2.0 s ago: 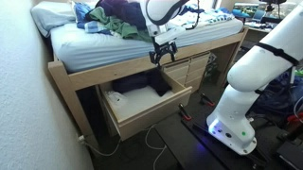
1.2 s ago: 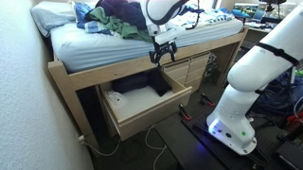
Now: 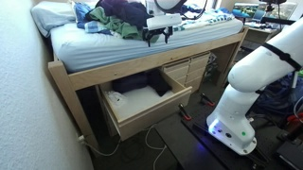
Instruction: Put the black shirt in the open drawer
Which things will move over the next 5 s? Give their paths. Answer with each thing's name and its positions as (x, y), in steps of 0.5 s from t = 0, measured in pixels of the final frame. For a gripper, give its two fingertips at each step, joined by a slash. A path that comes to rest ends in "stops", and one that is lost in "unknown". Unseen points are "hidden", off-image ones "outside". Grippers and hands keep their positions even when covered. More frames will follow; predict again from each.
gripper: (165, 42)/(149, 45) (163, 23)/(147, 26) (156, 13)/(141, 15) (156, 13)/(141, 15) outside/(131, 0) outside (143, 0)/outside (136, 14)/(123, 12) (133, 19)/(126, 17) (130, 12)/(128, 12) outside

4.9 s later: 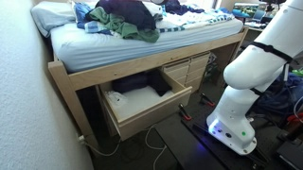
black shirt: (129, 11) (133, 10) (134, 10) (136, 10) (138, 10) (140, 10) (142, 14) (142, 24) (145, 29) (147, 36) (148, 43)

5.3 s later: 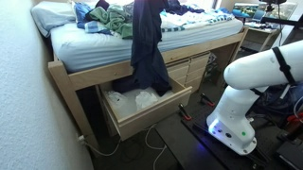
black shirt: (149, 48) (147, 59) (144, 70) (142, 81) (142, 84) (142, 87) (141, 89) (139, 95) (141, 98) stops
gripper: outside (146, 10)/(144, 11) (148, 31)/(146, 31) (146, 47)/(145, 48) (146, 59)/(145, 59) (146, 60)/(144, 60) (145, 61)/(144, 62) (144, 73)/(142, 73) (147, 81)/(145, 81) (146, 83)/(145, 83) (145, 85)/(143, 85)

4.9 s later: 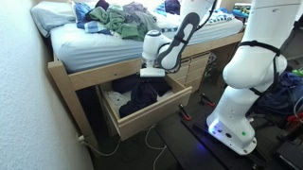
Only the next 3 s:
gripper: (145, 84)/(144, 84) (143, 88)/(141, 88) (142, 91)/(141, 91) (141, 95)/(139, 95) (142, 96)/(134, 95) (140, 92)/(127, 92) (142, 88)/(129, 89)

